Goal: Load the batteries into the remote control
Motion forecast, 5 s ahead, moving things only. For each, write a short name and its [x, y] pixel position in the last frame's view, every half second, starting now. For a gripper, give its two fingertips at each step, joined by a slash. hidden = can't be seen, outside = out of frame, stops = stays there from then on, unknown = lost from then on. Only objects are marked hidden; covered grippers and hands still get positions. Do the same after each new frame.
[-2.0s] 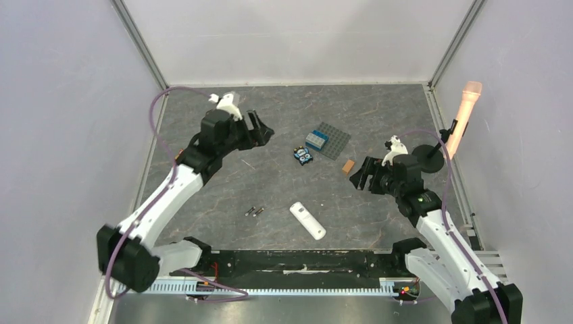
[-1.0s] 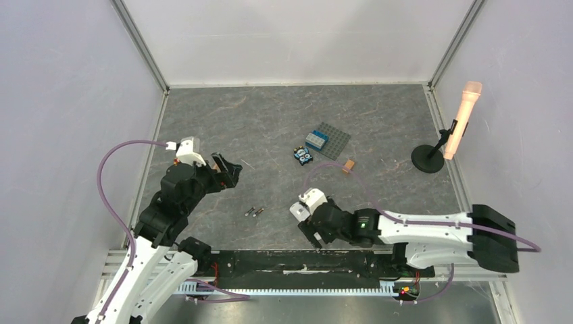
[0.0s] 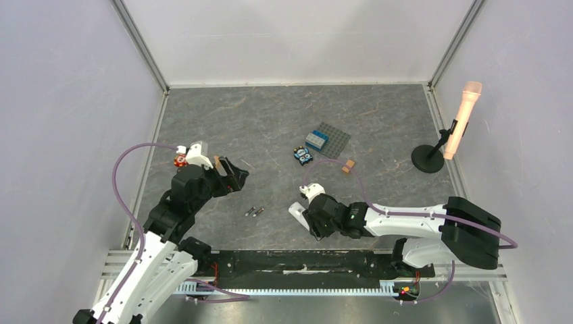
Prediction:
white remote control: [306, 220] [285, 204] [272, 191] [269, 188] [268, 187] [267, 182] [267, 176] stops
white battery cover: hidden [292, 212] [280, 201] [277, 198] [276, 198] [275, 195] [276, 189] stops
robot's left gripper: [226, 177]/[247, 172] [250, 185]/[266, 180] [259, 186]/[272, 179] [261, 183]/[270, 178] [266, 177]/[268, 175] [265, 172]/[268, 171] [266, 161]/[268, 161] stops
robot's right gripper: [312, 231]/[321, 225] [293, 217]/[301, 210] [274, 198]/[281, 191] [273, 198]/[280, 192] [272, 199]/[280, 192] [279, 189]/[289, 188] [283, 186]/[286, 189] stops

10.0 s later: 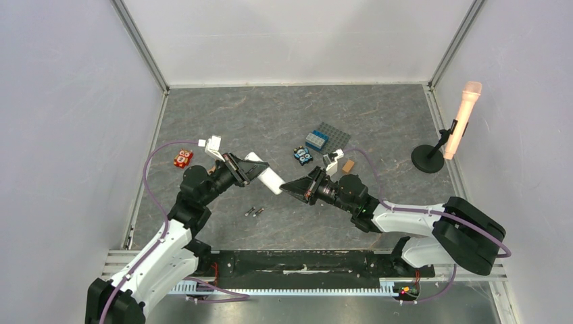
white remote control: [265, 173] [265, 176] [265, 181] [264, 180] [263, 179] [263, 179] [263, 179] [263, 179] [262, 179] [262, 181] [262, 185]
white battery cover: [276, 185] [275, 189] [275, 194] [274, 192] [273, 192] [273, 192] [273, 192] [273, 191] [272, 191] [272, 193] [271, 197]
robot's left gripper: [266, 164]/[268, 164] [265, 166]/[267, 166] [263, 172]/[266, 171] [262, 171]/[265, 170] [263, 170]/[265, 169] [263, 170]/[265, 169] [263, 170]/[266, 170] [264, 170]/[266, 169] [264, 170]/[266, 169] [262, 170]/[265, 169] [262, 177]/[264, 176]

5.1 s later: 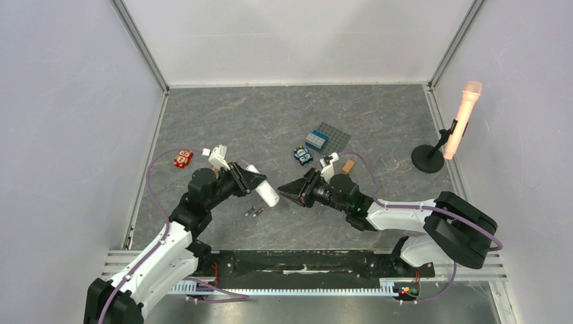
robot's right gripper: [279, 188]/[280, 191] [278, 193]/[281, 197] [277, 194]/[278, 197] [276, 195]/[277, 196] [276, 192]/[276, 193] [274, 189]/[274, 190] [273, 195]/[276, 200] [274, 197]/[277, 202] [274, 197]/[276, 200] [275, 196]/[276, 198] [273, 191]/[274, 193]

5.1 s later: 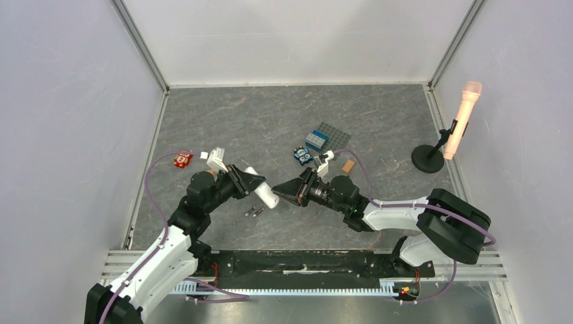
white remote control: [261, 187] [261, 186] [263, 183] [266, 181] [278, 190] [280, 199] [278, 203] [273, 212] [268, 220] stops
white battery cover: [270, 200] [270, 199] [273, 194] [278, 190] [293, 196] [295, 204] [294, 207] [288, 214] [282, 221] stops
robot's left gripper: [261, 178]/[263, 177] [259, 178]/[262, 176] [263, 171]/[264, 169] [263, 172]/[263, 164] [272, 180]/[275, 176] [276, 193]/[276, 192] [275, 198]/[276, 197] [268, 216]/[270, 214] stops
robot's right gripper: [273, 188]/[274, 190] [277, 192]/[287, 198] [275, 187]/[282, 193] [272, 184]/[273, 185] [287, 196]/[288, 196] [291, 203]/[292, 203] [293, 198]/[302, 199] [309, 215]/[319, 215] [296, 223]/[303, 223] [285, 215]/[289, 215] [285, 218]/[290, 218]

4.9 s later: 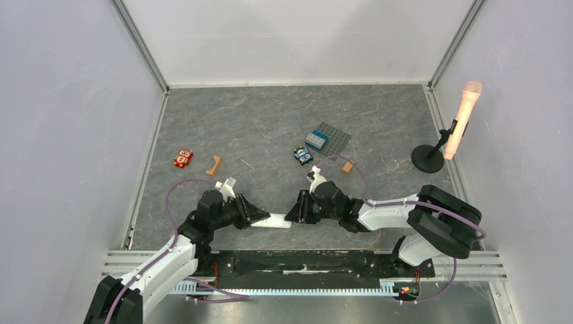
white remote control: [268, 220] [268, 221] [268, 221] [267, 219] [266, 217] [265, 216] [268, 211] [275, 212] stops
white battery cover: [282, 221] [282, 222] [282, 223] [281, 219] [287, 215] [311, 213] [316, 213] hidden hidden hidden hidden
robot's left gripper: [265, 217]/[268, 215] [265, 217]/[268, 215] [266, 218]/[268, 216] [265, 217]/[268, 215] [263, 213]/[266, 211] [263, 213]/[266, 211] [265, 210]/[267, 209] [272, 203]/[274, 203] [276, 211]/[276, 212] [277, 212]/[277, 213] [275, 190]/[278, 192]
robot's right gripper: [285, 218]/[290, 218] [284, 218]/[288, 218] [285, 220]/[287, 221] [285, 219]/[287, 220] [286, 208]/[287, 209] [296, 182]/[304, 184] [294, 205]/[306, 194] [294, 205]/[303, 198] [295, 220]/[298, 208] [291, 233]/[291, 229] [284, 221]/[285, 219]

